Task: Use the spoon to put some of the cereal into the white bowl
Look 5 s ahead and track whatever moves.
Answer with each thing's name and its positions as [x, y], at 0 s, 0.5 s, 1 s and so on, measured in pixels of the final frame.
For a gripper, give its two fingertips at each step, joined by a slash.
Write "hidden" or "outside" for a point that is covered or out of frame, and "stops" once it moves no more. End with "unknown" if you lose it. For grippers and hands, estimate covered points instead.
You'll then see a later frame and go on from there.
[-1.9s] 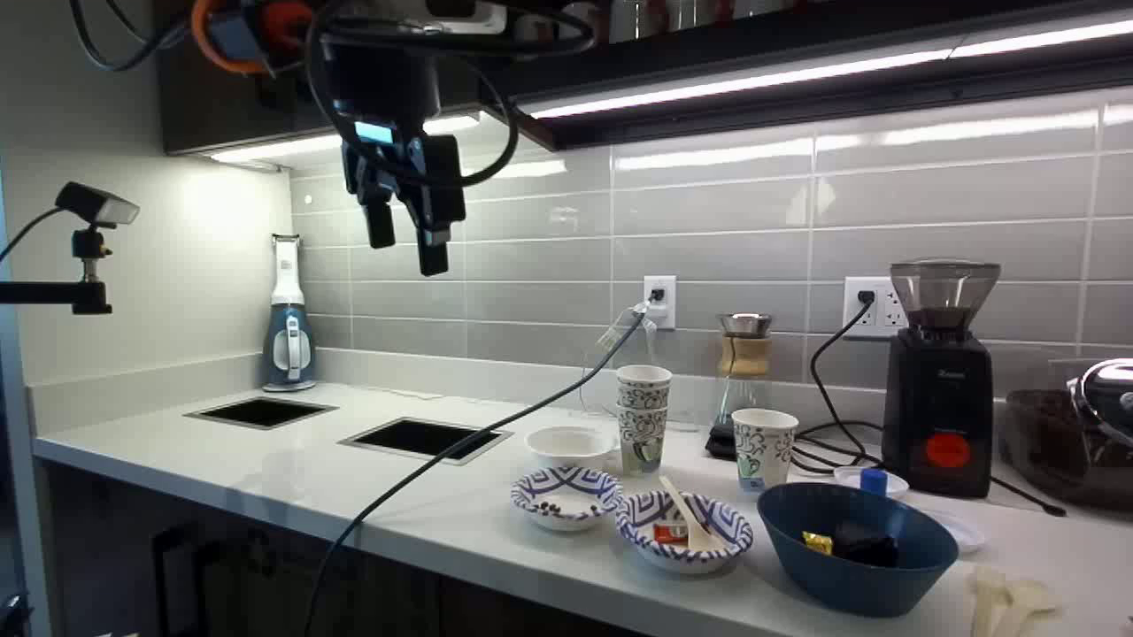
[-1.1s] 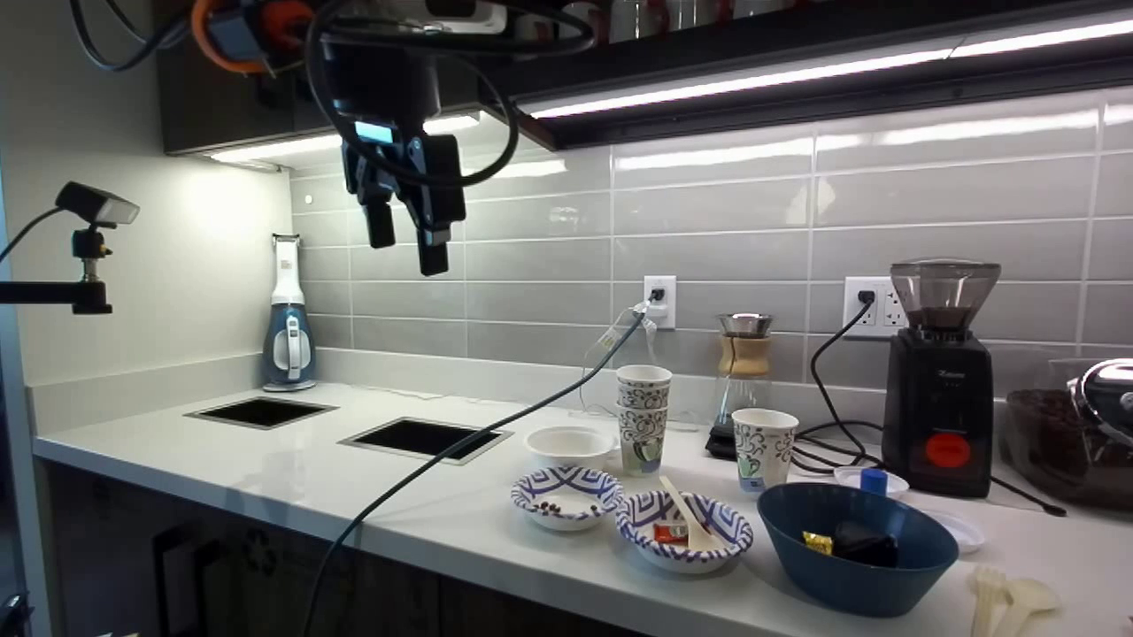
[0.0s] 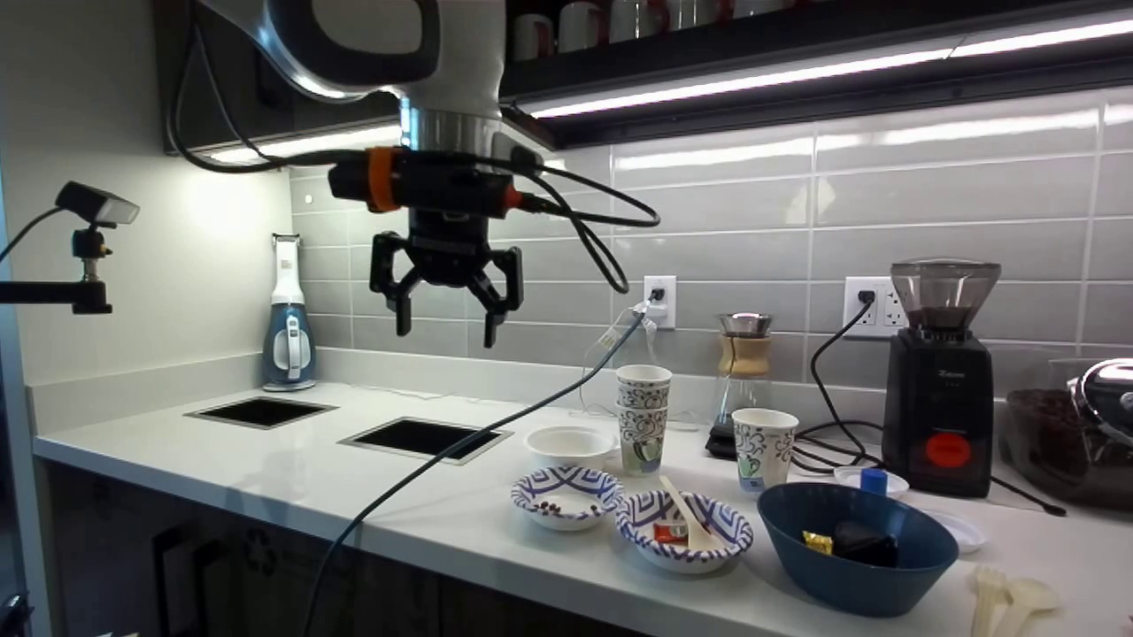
gripper: [488, 345]/[409, 334] [564, 341]/[492, 353] [577, 341]/[507, 356] [585, 360]/[515, 376] [627, 410]/[562, 428] [685, 435]/[627, 463] [700, 470]/[655, 491] [707, 483]/[661, 502] [701, 501]/[663, 516] stops

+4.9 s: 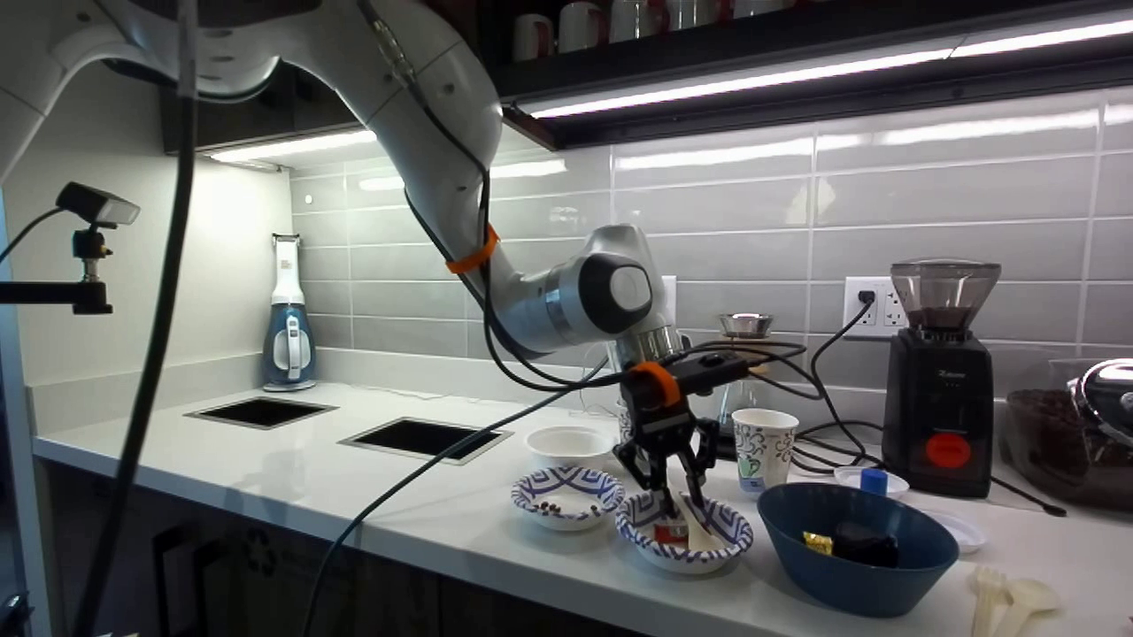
cream plastic spoon: [689, 518] [687, 513] [660, 454] [604, 417] [574, 403] [565, 421] [561, 449] [566, 466] [568, 474] stops
gripper: [697, 504]/[671, 514] [686, 507]/[677, 510] [666, 452]/[657, 455] [587, 399]/[579, 400] [580, 395]/[572, 396] [570, 410]/[562, 410] [567, 436]/[559, 436] [576, 449]/[568, 448] [580, 453]/[572, 452] stops

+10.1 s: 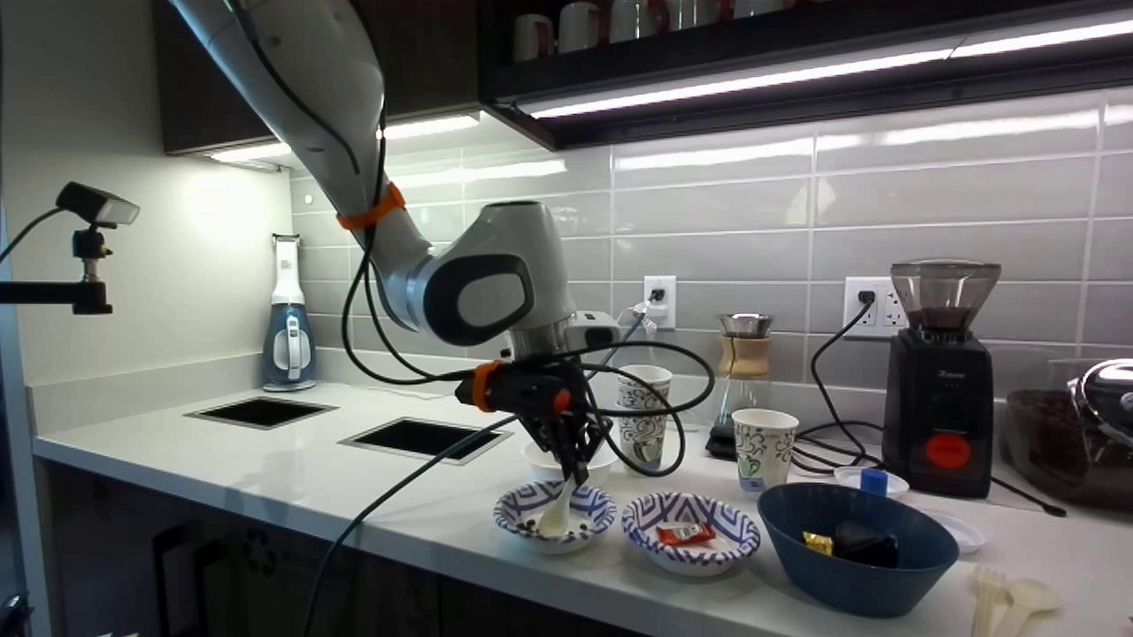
cream plastic spoon: [563, 499] [546, 503] [534, 505] [530, 504] [530, 504] [532, 502] [536, 488] [542, 456] [546, 426] [548, 416] [550, 406]
dark brown cereal piece: [531, 527] [518, 528] [510, 529] hidden hidden [508, 524] [511, 510] [516, 476] [521, 444] [526, 436] [531, 428]
gripper: [580, 479]/[572, 477] [564, 489]/[557, 487] [552, 494]/[545, 492] [551, 492]/[543, 489] [550, 497]/[542, 494] [555, 501]/[547, 497] [560, 488]/[553, 485] [562, 456]/[555, 453] [576, 425]/[568, 423] [577, 427]/[569, 425] [567, 410]/[560, 409]

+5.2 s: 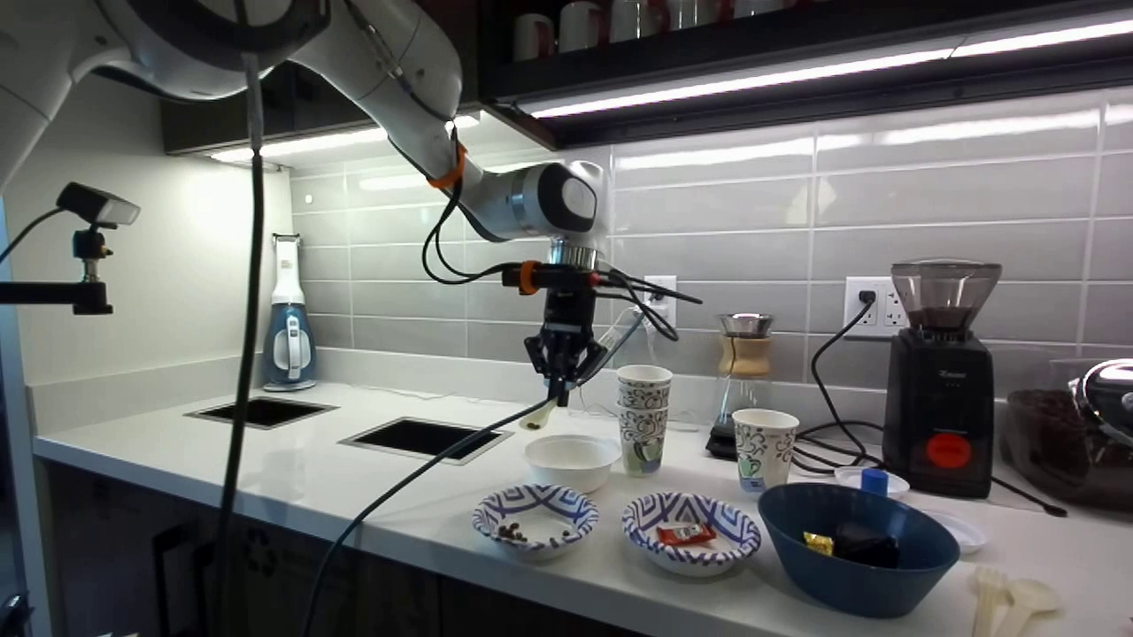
cream plastic spoon: [551, 402] [573, 401] [587, 396] [591, 386] [589, 384] [588, 381] [586, 378] [587, 374] [585, 384] [569, 393] [554, 421]
dark brown cereal piece: [533, 425] [559, 424] [577, 419] [580, 411] [578, 410] [575, 409] [573, 407] hidden hidden hidden hidden
gripper: [562, 406]/[555, 405] [584, 402]/[577, 401] [605, 389]/[599, 388] [607, 376]/[600, 376] [605, 371]/[598, 370] [594, 371]/[588, 370] [599, 369]/[593, 367] [597, 365]/[591, 362] [609, 374]/[602, 372] [583, 395]/[577, 392] [576, 421]/[570, 419]

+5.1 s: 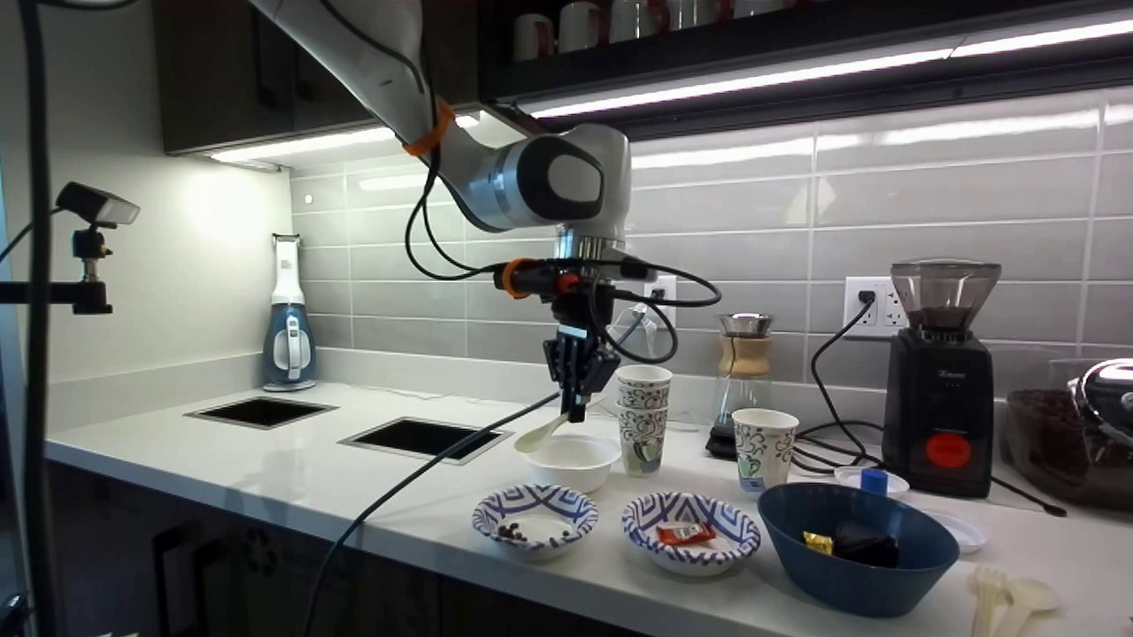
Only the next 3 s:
cream plastic spoon: [552, 425] [542, 456] [528, 487] [530, 504] [537, 515] stops
gripper: [576, 422]/[571, 419] [573, 448]/[568, 446] [553, 490]/[550, 486] [554, 507]/[553, 503] [562, 517]/[562, 514] [569, 483]/[558, 471] [622, 374]/[577, 366]

